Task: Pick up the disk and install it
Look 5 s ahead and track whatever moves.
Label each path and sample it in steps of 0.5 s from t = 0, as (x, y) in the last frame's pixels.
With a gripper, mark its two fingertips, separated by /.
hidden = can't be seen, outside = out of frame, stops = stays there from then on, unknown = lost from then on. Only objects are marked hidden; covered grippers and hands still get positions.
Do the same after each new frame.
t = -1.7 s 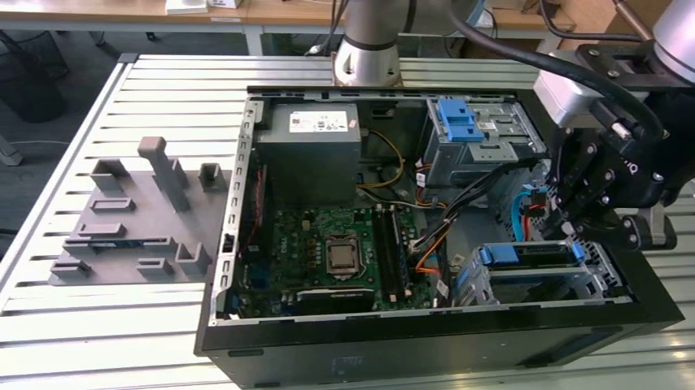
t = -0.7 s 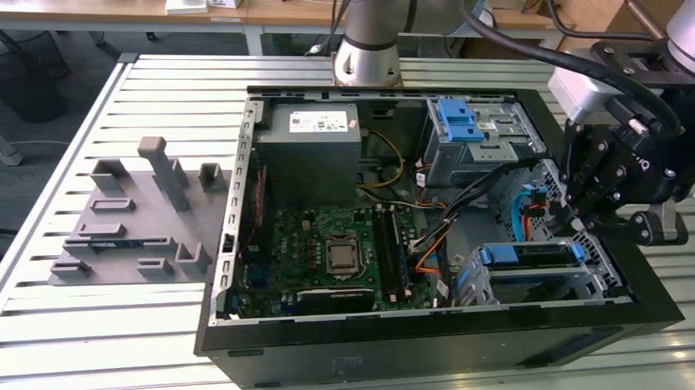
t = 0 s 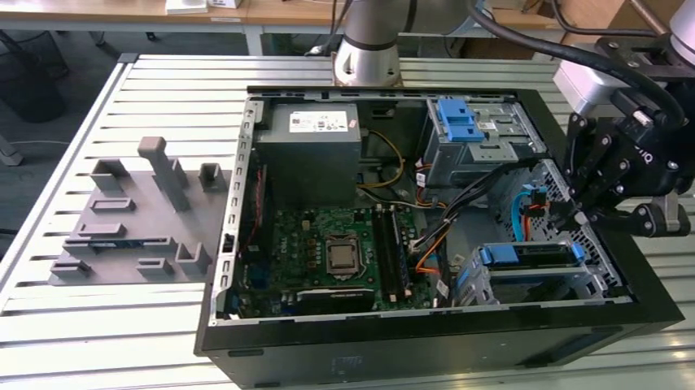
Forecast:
gripper: (566, 224)/(566, 225) (568, 219)/(568, 220) (570, 214)/(570, 215) (569, 210)/(570, 210) (567, 204)/(567, 205) (566, 200)/(566, 200) (564, 199)/(565, 199) (564, 199)/(564, 200) (563, 199)/(565, 204) (559, 196)/(566, 208) (555, 194)/(564, 210)

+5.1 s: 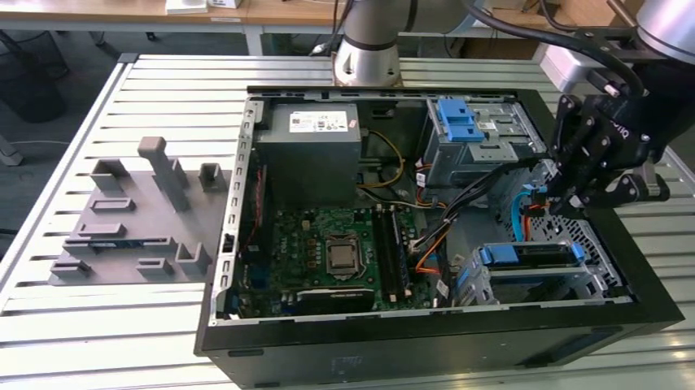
gripper: (555, 195)/(564, 211) (552, 198)/(561, 214) (551, 201)/(560, 216) (554, 207)/(557, 211) (551, 206)/(554, 211) (551, 212)/(554, 217) (552, 219)/(555, 224) (549, 223)/(552, 228) (550, 229)/(553, 234) (549, 231)/(552, 236) (548, 234)/(551, 239)

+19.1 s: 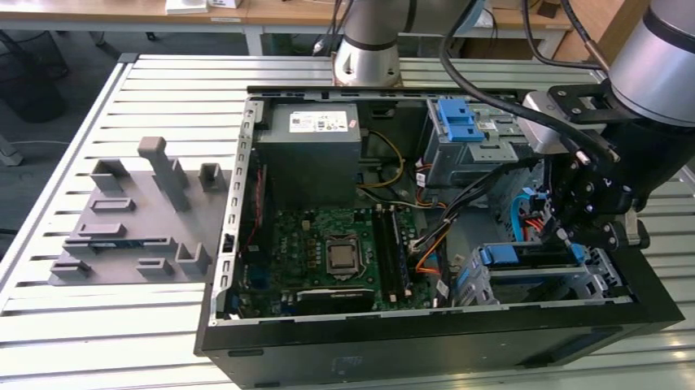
gripper: (553, 239)/(553, 240) (553, 239)/(553, 240) (553, 239)/(553, 240) (553, 239)/(553, 240) (553, 239)/(553, 240) (549, 239)/(549, 240) (553, 234)/(553, 235) (552, 229)/(552, 230) (540, 230)/(541, 230) (539, 227)/(539, 227) (542, 220)/(542, 221)

